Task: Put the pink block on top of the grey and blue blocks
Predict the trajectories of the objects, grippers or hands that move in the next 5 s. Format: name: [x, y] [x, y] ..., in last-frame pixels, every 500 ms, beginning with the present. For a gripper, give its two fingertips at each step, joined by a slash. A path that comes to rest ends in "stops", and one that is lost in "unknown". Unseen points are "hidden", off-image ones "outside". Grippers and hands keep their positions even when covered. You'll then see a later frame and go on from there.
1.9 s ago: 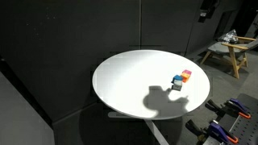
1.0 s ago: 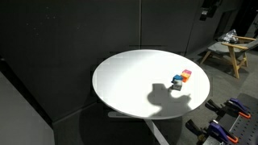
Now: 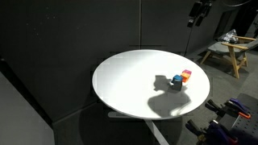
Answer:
gripper: [198, 27]/[190, 28] [193, 35]/[185, 37] [195, 38]/[186, 39] [198, 41]/[188, 43] [198, 46]/[189, 48] [198, 47]/[189, 49] [198, 48]/[188, 50] [198, 53]/[188, 55] [197, 56]/[187, 57] [197, 58]/[186, 58] [196, 59]/[185, 59]

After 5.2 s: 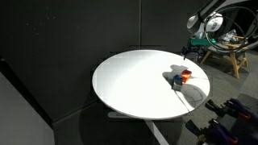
gripper: [197, 60]/[185, 60] [196, 63]/[184, 62] [194, 65]/[183, 63] [194, 66]/[183, 64] [194, 66]/[183, 64] [194, 67]/[183, 65] [194, 68]/[182, 65] [192, 69]/[181, 66] stops

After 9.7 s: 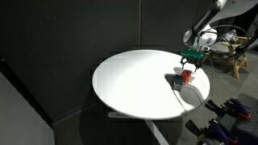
pink block: [187, 74] [187, 74] [187, 74] [187, 74] [187, 74] [188, 74] [189, 72] [189, 71] [190, 69] [192, 68] [193, 66]
gripper: [195, 72]/[183, 69] [195, 72]/[184, 69] [195, 73]/[184, 70] [195, 73]/[184, 70] [194, 74]/[184, 71] [192, 74]/[185, 72] [193, 72]/[186, 71] [194, 69]/[187, 69] [195, 67]/[187, 67] [195, 65]/[188, 66] [197, 63]/[190, 64]

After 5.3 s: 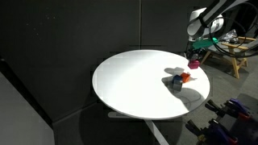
pink block: [193, 64] [195, 63] [195, 63] [195, 63] [195, 62] [194, 59] [193, 57] [191, 58] [188, 60] [188, 65] [188, 68]
gripper: [197, 61]/[190, 63] [198, 60]/[191, 62] [198, 60]/[191, 62] [198, 60]/[191, 62] [197, 59]/[191, 61] [197, 55]/[191, 57] [196, 52]/[191, 54] [193, 53]/[188, 55] [189, 56]/[185, 59] [189, 61]/[185, 64] [190, 65]/[187, 68]

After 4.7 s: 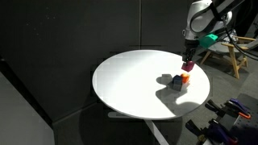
pink block: [188, 66] [188, 69] [187, 70] [184, 71] [182, 73] [182, 76] stops
gripper: [190, 62]/[186, 65] [190, 65]/[187, 68] [188, 66]/[185, 70] [185, 66]/[182, 70] [183, 68]/[180, 72] [183, 70]/[180, 74] [183, 70]/[179, 75] [184, 69]/[179, 74] [184, 65]/[178, 71] [187, 62]/[180, 67] [197, 58]/[189, 63]

